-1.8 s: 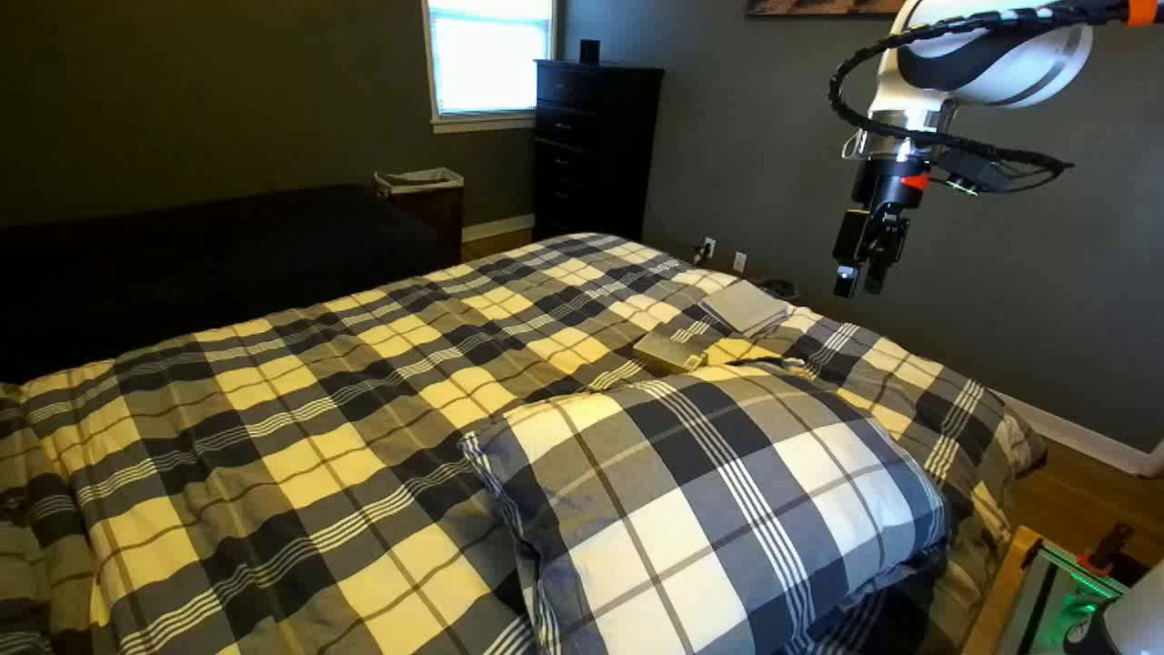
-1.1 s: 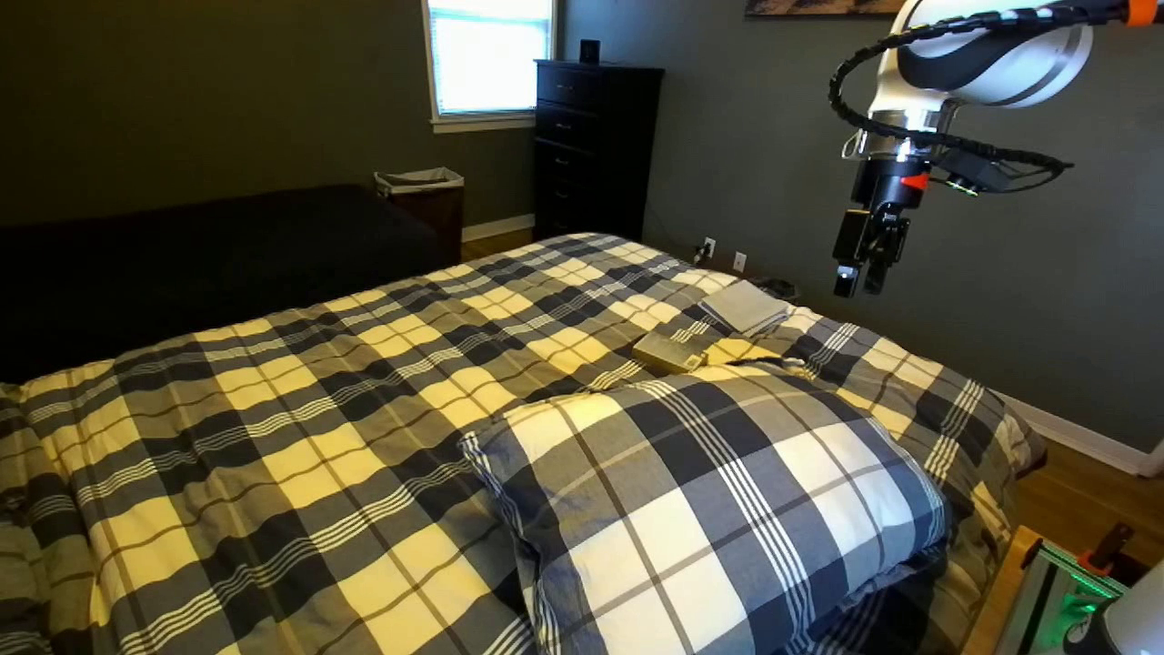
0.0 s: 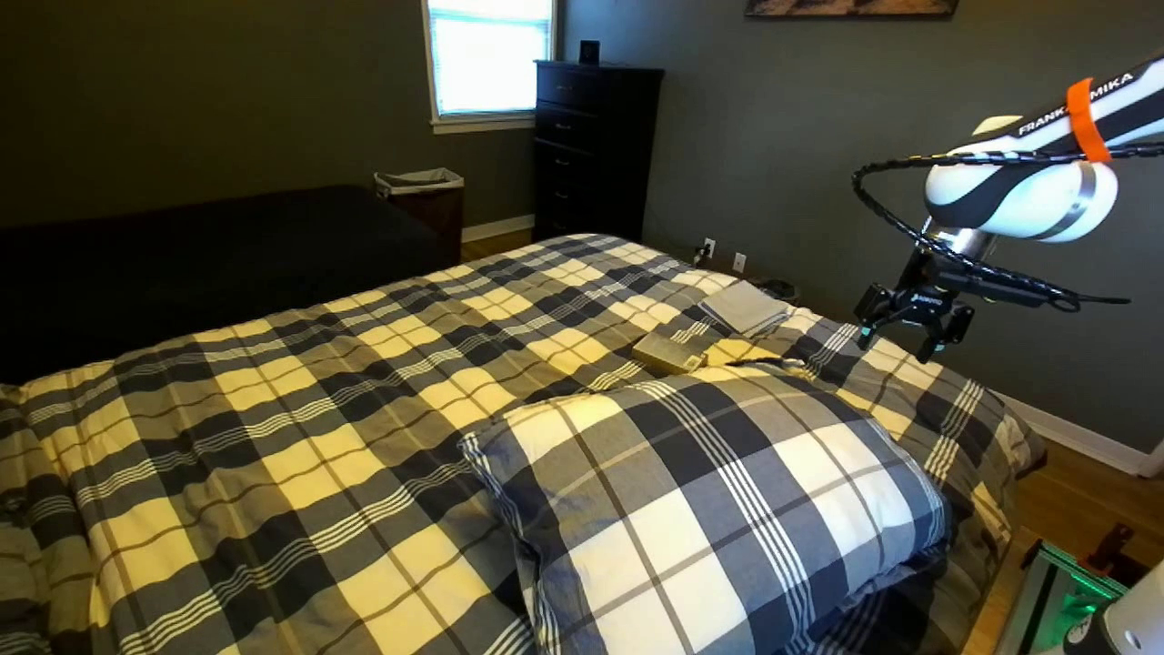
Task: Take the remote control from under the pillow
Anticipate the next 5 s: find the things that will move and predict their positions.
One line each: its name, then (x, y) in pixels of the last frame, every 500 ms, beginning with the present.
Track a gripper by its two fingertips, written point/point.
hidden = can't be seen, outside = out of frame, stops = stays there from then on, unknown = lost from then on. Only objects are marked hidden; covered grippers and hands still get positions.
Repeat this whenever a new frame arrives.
gripper: (919, 360)/(865, 349) (938, 387)/(879, 371) (944, 391)/(885, 372) (962, 408)/(905, 384) (959, 440)/(902, 415) (943, 465)/(890, 440) (926, 478)/(874, 451) (906, 476)/(859, 448) (879, 473)/(837, 443) (863, 470)/(823, 439) (855, 474)/(815, 444)

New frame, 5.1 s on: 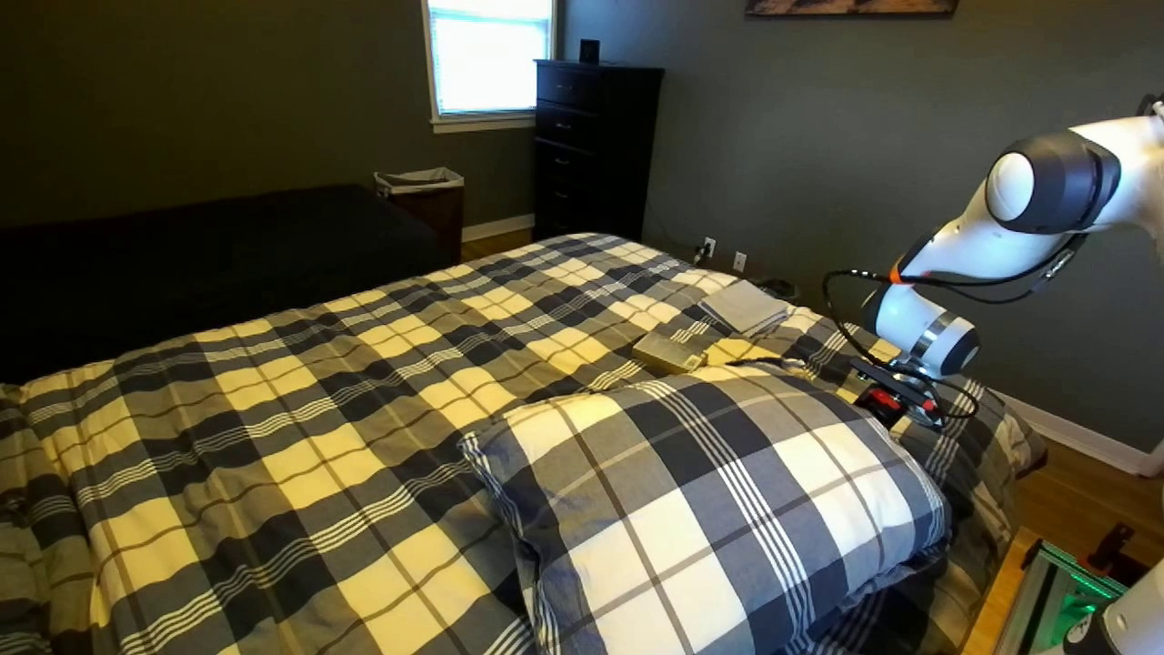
black remote control: hidden hidden hidden (858, 413) (863, 411) (872, 407) (881, 403) (880, 412) (877, 424) stops
gripper: (852, 475)/(814, 448) (840, 471)/(817, 453) (846, 462)/(822, 444) (859, 444)/(837, 426) (869, 428)/(851, 410) (883, 416)/(869, 399) (896, 412)/(887, 396) (904, 404)/(888, 377) (893, 383)/(867, 355) (891, 375)/(853, 351) (908, 368)/(860, 353)

